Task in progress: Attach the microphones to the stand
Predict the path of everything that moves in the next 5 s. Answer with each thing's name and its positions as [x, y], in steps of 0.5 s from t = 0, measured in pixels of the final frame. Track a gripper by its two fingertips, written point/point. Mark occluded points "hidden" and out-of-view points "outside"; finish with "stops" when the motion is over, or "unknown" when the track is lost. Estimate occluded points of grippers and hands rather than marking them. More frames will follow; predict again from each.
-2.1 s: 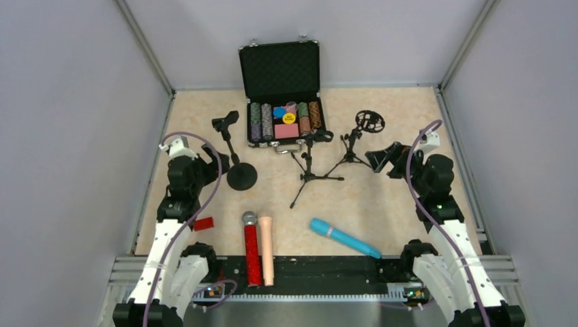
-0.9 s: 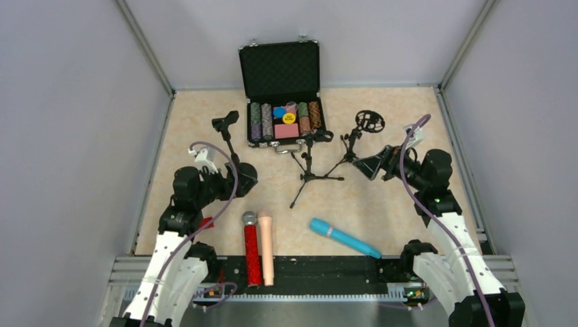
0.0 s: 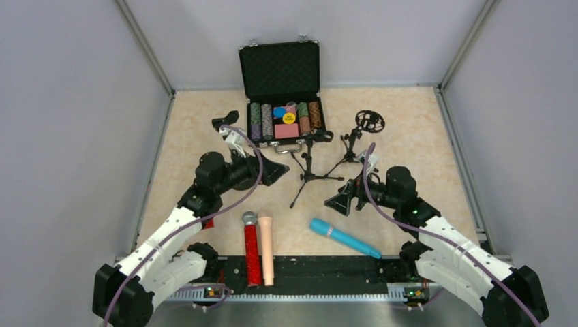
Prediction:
blue microphone: [343, 238] [343, 238] [343, 238] [343, 238] [343, 238] [334, 233] [323, 226] [320, 225] [317, 225] [314, 226] [314, 213]
robot's left gripper: [273, 163]/[288, 166] [282, 127]/[298, 137] [274, 121]/[292, 129] [263, 126]/[283, 132] [257, 129]/[278, 133] [249, 129]/[272, 133] [247, 132]/[269, 136] [245, 135]/[268, 138] stops
robot's right gripper: [325, 202]/[337, 190] [323, 203]/[336, 191] [315, 218]/[329, 204] [309, 229]/[324, 212] [313, 236]/[325, 221] [312, 230]/[318, 219] [295, 228]/[303, 210] [302, 229]/[310, 209] [309, 230]/[315, 216] [304, 225]/[307, 218] [300, 224]/[303, 216]

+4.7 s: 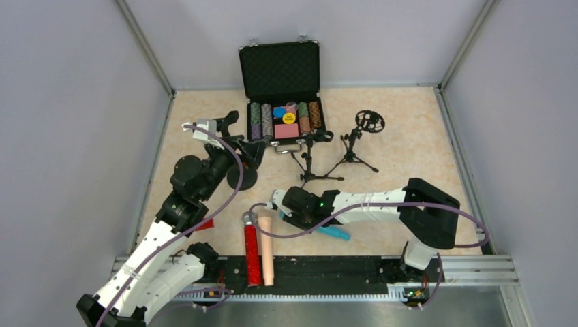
blue microphone: [313, 226] [315, 205] [316, 184] [317, 165] [318, 155] [318, 154] [317, 153] [316, 154] [317, 157] stops
robot's left gripper: [244, 136]/[266, 139] [244, 138]/[267, 140] [247, 139]/[269, 143] [277, 153]/[291, 166] [311, 175]/[313, 195] [323, 181]/[323, 185] [320, 177]/[321, 184] [318, 181]/[319, 188] [319, 184]/[320, 191] [319, 185]/[320, 191] [315, 172]/[322, 185]
robot's right gripper: [302, 225]/[305, 217] [295, 219]/[298, 210] [303, 185]/[307, 177] [310, 161]/[312, 154] [310, 150]/[311, 144] [311, 149]/[312, 143] [310, 159]/[313, 142] [313, 168]/[313, 150] [308, 163]/[308, 152] [308, 158]/[308, 152] [308, 157]/[308, 152]

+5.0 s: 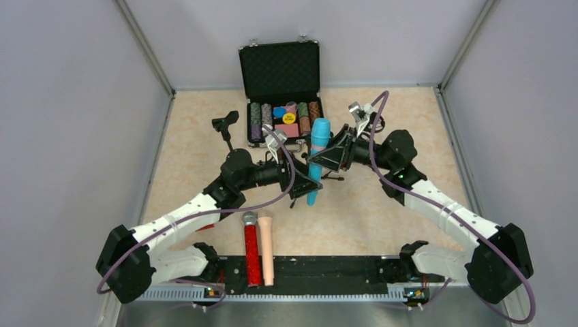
blue microphone: [317, 159] [328, 160] [341, 163] [344, 163] [344, 161] [344, 158] [345, 153] [348, 148] [349, 145] [350, 124] [350, 102]
black tripod stand with clip: [311, 168] [311, 168] [311, 168] [311, 168] [310, 169] [310, 170] [303, 180] [303, 186] stops
robot's left gripper: [315, 171]/[322, 184] [302, 155]/[316, 164] [296, 133]/[316, 145] [309, 138]/[325, 153] [313, 140]/[321, 147] [310, 142]/[319, 149] [303, 154]/[311, 161] [303, 160]/[311, 169] [302, 163]/[317, 179] [304, 156]/[320, 172] [296, 122]/[316, 138]
robot's right gripper: [308, 157]/[309, 152] [318, 158]/[321, 154] [332, 160]/[335, 157] [336, 159]/[338, 157] [335, 159]/[337, 157] [335, 154]/[337, 151] [336, 150]/[337, 146] [339, 146]/[340, 141] [339, 145]/[341, 140] [341, 121]/[343, 116] [339, 98]/[341, 94]

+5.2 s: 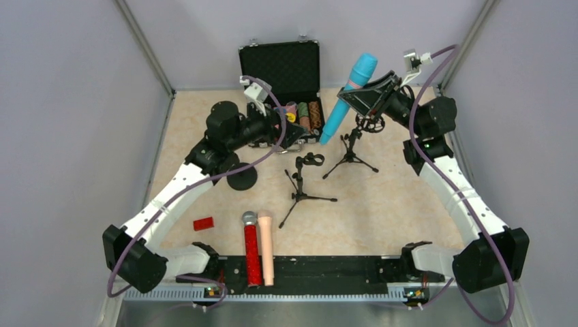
blue microphone: [349, 96] [349, 92] [349, 91] [345, 96] [341, 101] [338, 105] [337, 111] [338, 117] [337, 121] [336, 126] [334, 126]
robot's left gripper: [288, 117]/[306, 128] [289, 129]/[300, 141] [288, 141]/[297, 160] [300, 147]/[306, 171] [304, 148]/[310, 169] [304, 147]/[311, 168] [298, 148]/[307, 174] stops
robot's right gripper: [339, 92]/[341, 89] [337, 88]/[340, 84] [338, 89]/[342, 84] [326, 97]/[329, 91] [325, 103]/[328, 96] [325, 106]/[328, 98] [324, 113]/[327, 105] [326, 120]/[329, 111] [325, 123]/[328, 115] [324, 128]/[327, 120] [322, 130]/[325, 122]

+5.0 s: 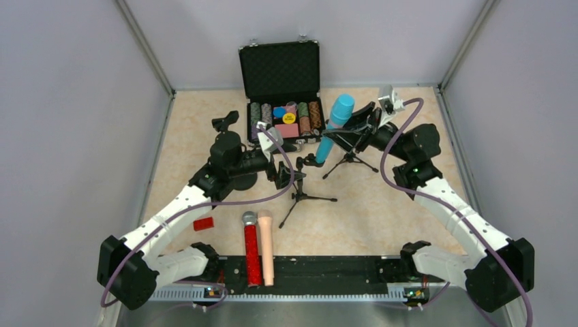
blue microphone: [334, 126] [329, 128] [329, 128] [326, 127] [325, 129] [325, 135] [325, 137] [324, 137] [324, 137] [323, 144] [322, 146]
robot's left gripper: [297, 149]/[306, 173] [298, 148]/[307, 169] [306, 156]/[310, 166] [306, 156]/[310, 167] [306, 156]/[310, 167] [304, 161]/[308, 171] [302, 163]/[306, 172] [302, 164]/[306, 174] [306, 163]/[310, 172] [302, 170]/[307, 179] [301, 171]/[306, 180]
robot's right gripper: [322, 130]/[325, 122] [316, 133]/[320, 124] [316, 131]/[319, 122] [314, 132]/[318, 123] [312, 134]/[316, 125] [313, 139]/[317, 130] [313, 141]/[318, 132] [312, 143]/[317, 134] [313, 140]/[318, 132] [311, 148]/[316, 140] [310, 150]/[315, 142]

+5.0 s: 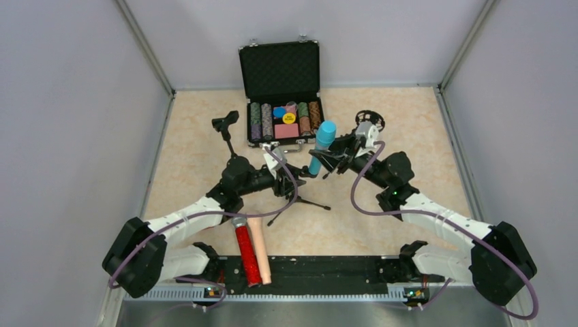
blue microphone: [322, 146] [319, 147] [318, 146] [318, 146] [317, 143] [320, 142] [322, 140] [320, 133] [318, 128] [317, 123] [318, 115]
black tripod stand with clip: [297, 193] [297, 193] [297, 193] [297, 193] [297, 193] [297, 191] [296, 190] [300, 186] [304, 183] stops
robot's left gripper: [301, 171]/[305, 180] [300, 172]/[305, 181] [300, 172]/[304, 182] [300, 172]/[304, 182] [293, 165]/[305, 185] [300, 167]/[305, 176] [301, 167]/[306, 176] [302, 164]/[307, 172] [304, 159]/[309, 168] [305, 156]/[310, 165] [304, 151]/[309, 160]
robot's right gripper: [310, 150]/[315, 142] [306, 151]/[311, 143] [308, 150]/[314, 143] [307, 148]/[313, 142] [299, 177]/[314, 161] [306, 180]/[322, 163] [308, 190]/[323, 173] [306, 194]/[319, 178] [299, 189]/[311, 173] [295, 182]/[305, 169] [295, 177]/[298, 172]

